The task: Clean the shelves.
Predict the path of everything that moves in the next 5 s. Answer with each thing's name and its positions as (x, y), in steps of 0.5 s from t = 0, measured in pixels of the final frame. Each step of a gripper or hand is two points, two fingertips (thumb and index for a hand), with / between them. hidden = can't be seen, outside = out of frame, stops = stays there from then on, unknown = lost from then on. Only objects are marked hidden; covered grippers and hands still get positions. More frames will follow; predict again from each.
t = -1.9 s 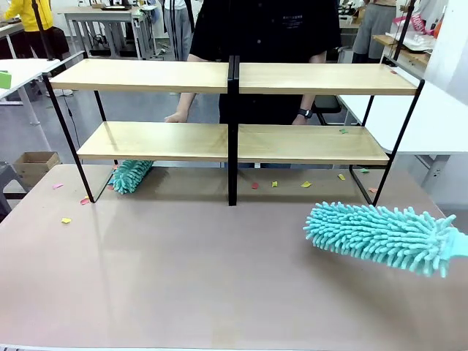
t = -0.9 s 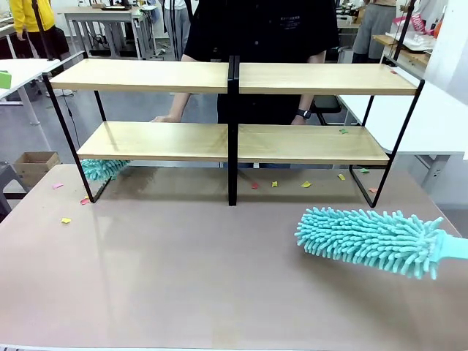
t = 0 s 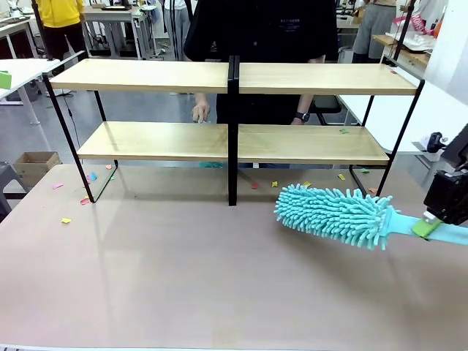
turquoise microfiber duster: (367, 221) (342, 213) (307, 209) (291, 204) (300, 197) (321, 190) (343, 183) (350, 180) (329, 185) (379, 227) (451, 242)
turquoise microfiber duster: (208, 146) (222, 150) (226, 151) (227, 151) (228, 151) (230, 153) stops
red paper scrap: (254, 186) hidden hidden hidden hidden hidden (273, 173) stops
yellow paper scrap: (274, 184) hidden hidden hidden hidden hidden hidden hidden hidden (346, 178) (346, 178)
yellow paper scrap: (306, 184) hidden (306, 184) (306, 184) hidden hidden hidden hidden hidden (347, 177) (347, 177)
hand on the left: (201, 121)/(195, 121) (208, 137)/(203, 141) (206, 149)/(201, 155) (203, 157)/(197, 163) (207, 155)/(201, 161) (214, 147)/(209, 153) (222, 140)/(218, 146) (225, 137)/(221, 143) stops
hand on the right: (287, 134)/(290, 141) (284, 136)/(287, 144) outside (288, 161)/(292, 167) (290, 156)/(294, 163) (293, 148)/(296, 155) (296, 139)/(299, 147) (298, 136)/(301, 143) stops
robot's right gripper: (420, 237)/(417, 235) (398, 232)/(394, 230) (335, 227)/(331, 225) (315, 226)/(311, 225) (312, 228)/(308, 227) (348, 218)/(344, 216) (354, 208)/(350, 206) (362, 194)/(357, 193) (344, 199)/(340, 197) (433, 243)/(429, 241) outside

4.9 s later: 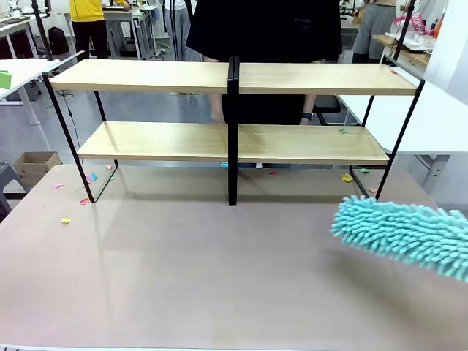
turquoise microfiber duster: (448, 243) (464, 235) (422, 220) (348, 213) (307, 199) (283, 196) (277, 192) (312, 195) (355, 194) (363, 183) (330, 185)
robot's right gripper: outside outside outside (389, 229)/(385, 227) (332, 216)/(328, 214) (301, 216)/(297, 214) (290, 213)/(286, 211) (318, 219)/(314, 218) (359, 219)/(354, 217) (386, 196)/(380, 194) (341, 197)/(337, 195)

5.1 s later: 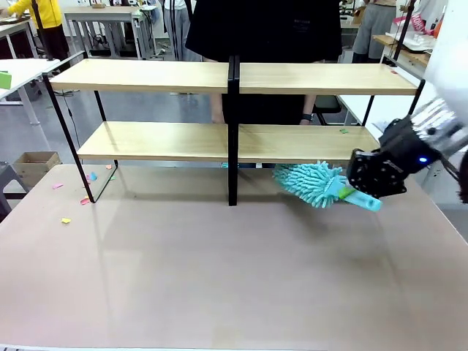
turquoise microfiber duster: (322, 186) (396, 246) (456, 208) (467, 158) (467, 141) (467, 133) (467, 128) (467, 128) (460, 148) (429, 221) (414, 252)
robot's left gripper: (12, 81)/outside (12, 81)/outside (12, 81)/outside (12, 81)/outside (12, 81)/outside (12, 81)/outside (12, 81)/outside (12, 81)/outside (22, 89)/(7, 76) (104, 184)/(95, 191) (120, 200)/(107, 217)
robot's right gripper: (343, 199)/(339, 197) (453, 252)/(450, 247) outside outside outside outside outside outside outside outside outside

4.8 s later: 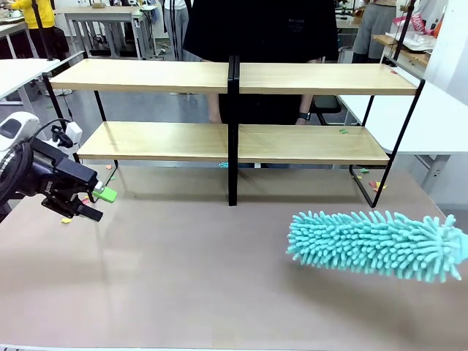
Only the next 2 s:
turquoise microfiber duster: (417, 247) (410, 260) (404, 273) (399, 283) (399, 283)
robot's right gripper: outside outside outside/(465, 212) outside outside

